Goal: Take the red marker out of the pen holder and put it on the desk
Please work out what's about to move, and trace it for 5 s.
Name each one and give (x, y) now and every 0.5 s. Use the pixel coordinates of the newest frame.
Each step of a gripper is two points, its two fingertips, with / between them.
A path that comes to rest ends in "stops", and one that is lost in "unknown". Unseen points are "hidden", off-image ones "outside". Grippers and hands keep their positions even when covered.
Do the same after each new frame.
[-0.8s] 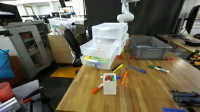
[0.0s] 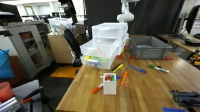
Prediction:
gripper: (71, 17)/(76, 23) (71, 26)/(79, 30) (76, 37)/(85, 38) (85, 59)/(96, 55) (85, 59)/(96, 55) (89, 71)/(101, 65) (92, 74)/(103, 68) (98, 77)/(109, 70) (103, 79)/(112, 72) (107, 79)/(112, 75) (110, 78)/(112, 76)

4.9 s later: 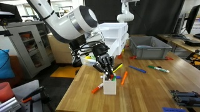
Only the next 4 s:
red marker: (110, 82) (115, 68) (111, 57) (93, 58) (78, 70) (81, 76) (84, 82) (88, 85) (86, 86)
gripper: (110, 78)/(112, 76) (114, 68)/(116, 67) (115, 46)/(117, 44) (91, 55)/(93, 53) (73, 68)/(77, 67) (77, 80)/(80, 80) (82, 83)/(87, 83) (83, 82)/(96, 81) (82, 81)/(97, 80)

